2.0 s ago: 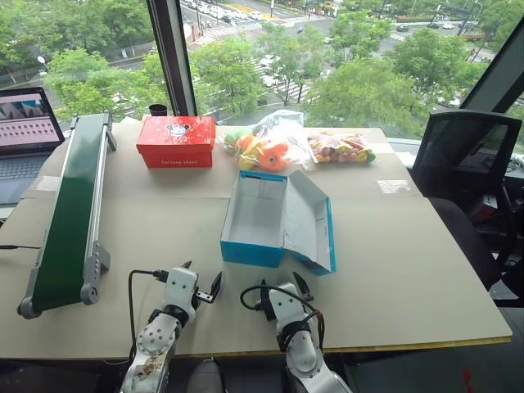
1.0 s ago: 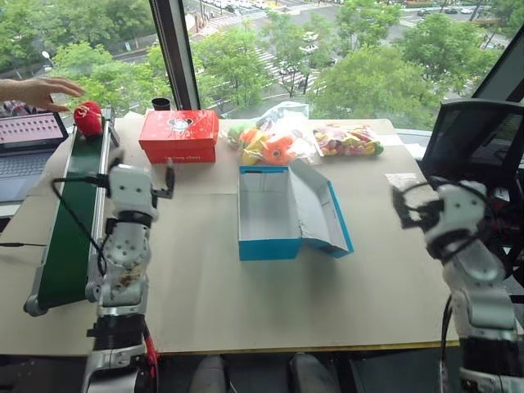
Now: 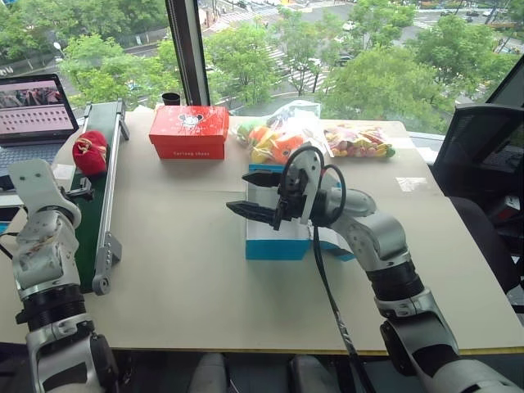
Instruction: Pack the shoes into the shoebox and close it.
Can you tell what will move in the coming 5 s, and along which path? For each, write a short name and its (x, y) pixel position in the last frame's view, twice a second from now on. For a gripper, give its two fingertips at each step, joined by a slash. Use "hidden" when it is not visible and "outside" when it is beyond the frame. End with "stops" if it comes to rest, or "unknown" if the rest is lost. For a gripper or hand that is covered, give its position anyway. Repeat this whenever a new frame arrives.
red shoe: (91, 153) (83, 180) (87, 188) (245, 144) (271, 145) (264, 138) (277, 182) (280, 204) (281, 208) stops
red shoe: hidden hidden hidden hidden hidden hidden hidden hidden hidden (77, 111) (72, 130)
left gripper: (39, 174)/(86, 176) (62, 189)/(102, 197) (75, 187)/(103, 196) (235, 155)/(255, 165) (260, 157)/(282, 168) (217, 166)/(243, 186) (219, 197)/(237, 230) (221, 204)/(237, 239) (198, 194)/(221, 225) (115, 182)/(152, 197) (34, 186)/(80, 189)
right gripper: (226, 204)/(242, 177) (225, 204)/(242, 177) (228, 205)/(244, 179) (256, 136)/(267, 133) (271, 133)/(279, 131) (264, 130)/(272, 130) (278, 175)/(285, 169) (274, 198)/(281, 191) (258, 182)/(269, 169) (237, 169)/(255, 151) (223, 208)/(237, 182)

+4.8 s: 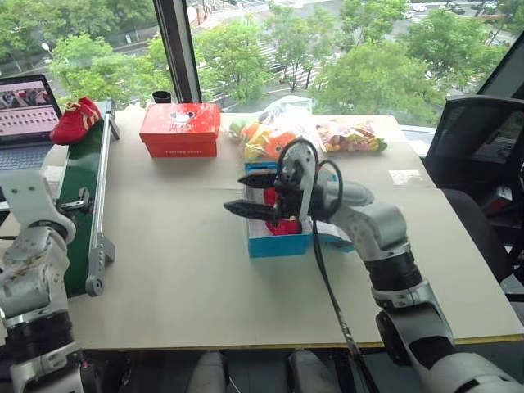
red shoe: (75, 121) (68, 144) (68, 162) (78, 163) (89, 164) (133, 141) (211, 108) (251, 111) (259, 117) (264, 118) (262, 137)
left gripper: (39, 187)/(85, 188) (26, 186)/(72, 190) (19, 182)/(63, 188) (46, 172)/(81, 179) (72, 161)/(99, 169) (128, 134)/(149, 142) (210, 104)/(228, 110) (248, 108)/(265, 114) (255, 115)/(272, 121) (255, 114)/(278, 122) (228, 133)/(252, 150)
right gripper: (224, 205)/(237, 180) (221, 213)/(235, 185) (222, 215)/(236, 186) (227, 208)/(243, 181) (233, 201)/(250, 176) (249, 161)/(267, 146) (264, 108)/(280, 106) (255, 102)/(270, 99) (256, 95)/(270, 94) (265, 94)/(276, 93) (265, 115)/(274, 114)

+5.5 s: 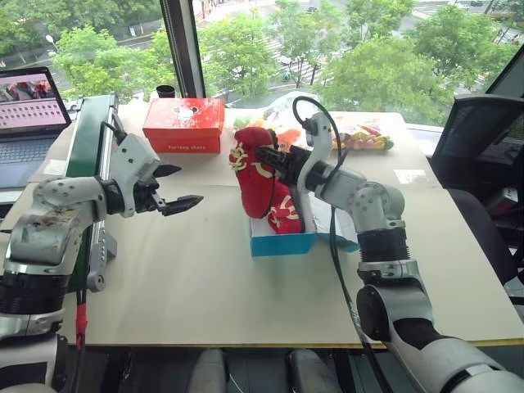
red shoe: (255, 171) (257, 183) (259, 198) (261, 208) (264, 216) (265, 221) (262, 222) (261, 219) stops
blue shoebox with hinged lid: (298, 208) (298, 208) (298, 208) (298, 210) (296, 210) (292, 210) (288, 210) stops
left gripper: (182, 168)/(204, 197) (184, 174)/(205, 204) (188, 182)/(207, 214) (187, 188)/(206, 221) (183, 188)/(204, 221) (185, 189)/(206, 222) (192, 187)/(212, 222) (199, 189)/(216, 224) (207, 189)/(222, 224) (217, 185)/(229, 219) (225, 182)/(233, 217)
right gripper: (255, 151)/(264, 149) (256, 165)/(265, 162) (256, 182)/(265, 177) (258, 196)/(266, 189) (262, 206)/(268, 197) (259, 210)/(265, 198) (254, 212)/(261, 195) (254, 207)/(262, 196) (274, 217)/(283, 212) (308, 239)/(316, 237) (331, 251)/(340, 252)

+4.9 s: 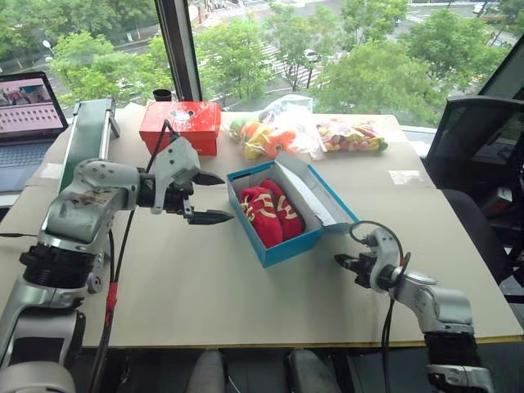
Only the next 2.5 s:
blue shoebox with hinged lid: (287, 210) (277, 213) (264, 218) stops
left gripper: (225, 182)/(234, 216) (215, 183)/(225, 218) (201, 185)/(214, 219) (202, 189)/(217, 221) (202, 194)/(220, 223) (201, 198)/(221, 225)
right gripper: (334, 257)/(343, 257) (312, 246)/(321, 245) (288, 239)/(298, 235) (275, 226)/(285, 219) (259, 209)/(269, 199) (277, 194)/(290, 179)

